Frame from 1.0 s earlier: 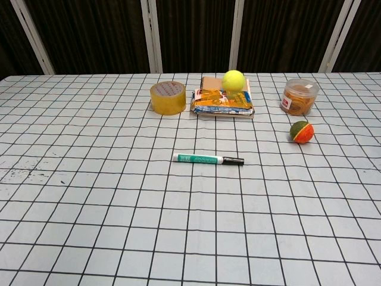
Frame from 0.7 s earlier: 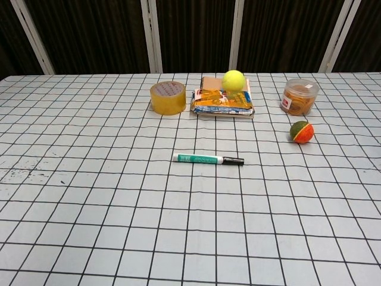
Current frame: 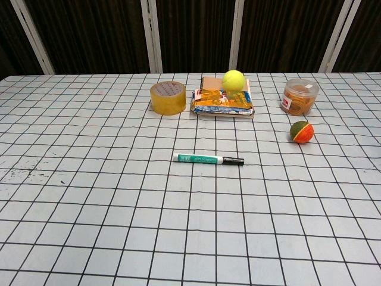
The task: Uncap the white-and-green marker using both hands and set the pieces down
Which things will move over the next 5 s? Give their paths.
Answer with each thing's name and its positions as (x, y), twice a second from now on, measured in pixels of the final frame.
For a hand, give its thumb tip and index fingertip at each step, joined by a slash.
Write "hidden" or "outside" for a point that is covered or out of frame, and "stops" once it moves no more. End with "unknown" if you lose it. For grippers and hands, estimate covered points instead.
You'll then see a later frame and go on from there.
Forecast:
white-and-green marker: (199, 159) (199, 159) (199, 159) (199, 159) (199, 159) (199, 159) (198, 160) (197, 159) (208, 149) (235, 129) (255, 126)
black marker cap: (233, 161) (233, 161) (233, 161) (233, 161) (233, 161) (233, 161) (232, 163) (230, 161) (243, 148) (274, 130) (295, 127)
left robot hand: outside (1, 91)/(16, 41) (133, 119)/(145, 85) (171, 148)/(178, 127) (186, 159)/(190, 142) (193, 165)/(196, 152) (195, 168)/(198, 155) (193, 166)/(196, 154) (206, 155)/(207, 144) (233, 136)/(234, 124) (250, 134)/(251, 121)

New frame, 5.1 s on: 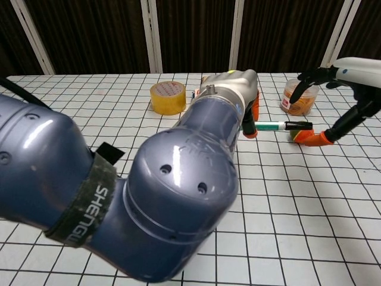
white-and-green marker: (259, 126) (266, 126) (264, 126) (263, 126) (263, 126) (263, 126) (262, 125) (237, 128) (211, 140) (198, 155) (197, 155)
black marker cap: (299, 126) (306, 125) (304, 125) (303, 126) (303, 127) (303, 125) (306, 125) (322, 135) (315, 148) (291, 157) (286, 158)
left robot hand: (254, 134)/(255, 121) (260, 134)/(261, 121) (258, 134)/(259, 121) (256, 135)/(258, 121) (257, 135)/(258, 122) (256, 134)/(257, 121) (253, 134)/(255, 121) (228, 135)/(230, 122) (203, 141)/(207, 127) (185, 144)/(194, 122) (133, 115)/(152, 72)
right robot hand: (304, 142)/(292, 102) (292, 130)/(289, 102) (297, 131)/(299, 112) (299, 131)/(302, 117) (301, 132)/(304, 120) (301, 132)/(307, 120) (304, 133)/(311, 122) (321, 143)/(328, 132) (321, 156)/(321, 138) (309, 164)/(301, 131) (329, 159)/(321, 102)

